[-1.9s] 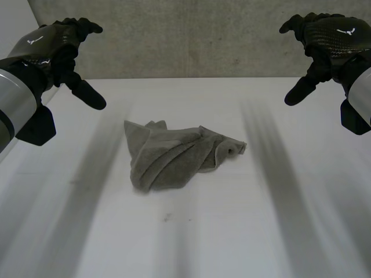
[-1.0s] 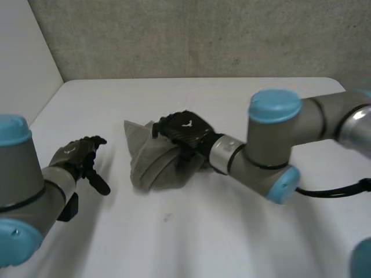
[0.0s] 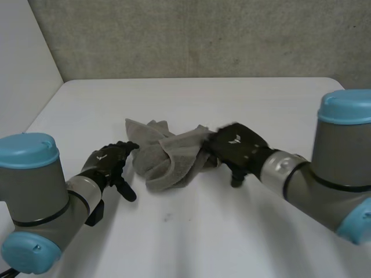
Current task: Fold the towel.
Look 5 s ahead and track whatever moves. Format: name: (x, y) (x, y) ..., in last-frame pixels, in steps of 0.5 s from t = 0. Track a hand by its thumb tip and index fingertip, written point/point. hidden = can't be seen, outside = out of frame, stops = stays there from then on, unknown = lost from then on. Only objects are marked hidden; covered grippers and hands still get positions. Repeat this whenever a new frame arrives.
gray towel: (177, 155) (175, 151) (183, 135) (213, 122) (225, 136) (211, 154) (195, 160) (192, 161) (189, 162) (189, 158) (201, 159)
left robot hand: (133, 198)/(137, 147) (129, 200)/(133, 148) (134, 196)/(136, 142) (154, 175)/(153, 122) (155, 148)/(159, 127) (128, 134)/(135, 127) (121, 140)/(116, 103) (121, 205)/(134, 156) (122, 214)/(136, 175) (127, 194)/(137, 174) (104, 172)/(111, 159)
right robot hand: (235, 184)/(203, 147) (199, 168)/(177, 145) (184, 103)/(171, 88) (239, 29)/(229, 11) (271, 56)/(261, 42) (278, 96)/(267, 84) (265, 128)/(256, 119) (265, 133)/(256, 123) (264, 139)/(254, 129) (264, 139)/(254, 129) (285, 151)/(271, 139)

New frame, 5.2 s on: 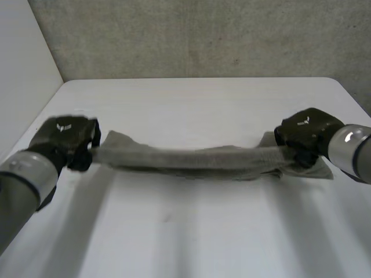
gray towel: (209, 160) (206, 153) (199, 84) (191, 150) (189, 151) (187, 151) (187, 150) (191, 158) (198, 171) (202, 178) (202, 175)
left robot hand: (86, 163)/(94, 149) (107, 131)/(115, 119) outside (98, 181)/(106, 167) (82, 184)/(90, 168) (75, 183)/(84, 168) (75, 184)/(83, 169) (77, 180)/(85, 166) (80, 172)/(88, 159) (89, 165)/(99, 146) (107, 160)/(119, 122)
right robot hand: (298, 159)/(282, 146) (282, 132)/(271, 120) outside (277, 177)/(261, 158) (284, 169)/(259, 142) (267, 162)/(248, 147) (268, 150)/(256, 139) (289, 150)/(276, 138) (313, 159)/(299, 146) (324, 162)/(308, 142) (315, 159)/(299, 121)

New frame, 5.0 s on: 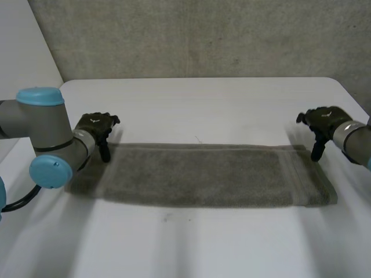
gray towel: (202, 175) (202, 175) (202, 175) (200, 179) (199, 183) (200, 187) (203, 191) (200, 189) (198, 200) (197, 201) (190, 203)
left robot hand: (107, 160)/(119, 122) (99, 168)/(112, 118) (99, 177)/(111, 125) (98, 178)/(110, 125) (98, 179)/(110, 126) (105, 182)/(119, 128) (118, 186)/(135, 131) (125, 188)/(143, 132) (137, 181)/(152, 124) (185, 192)/(194, 135) (164, 224)/(166, 172)
right robot hand: (315, 159)/(299, 121) (321, 191)/(301, 152) (324, 198)/(313, 185) (255, 207)/(238, 189) (185, 216)/(163, 194) (181, 210)/(158, 185) (220, 193)/(200, 167) (203, 193)/(180, 167) (202, 220)/(169, 170) (239, 192)/(220, 136) (223, 210)/(199, 162)

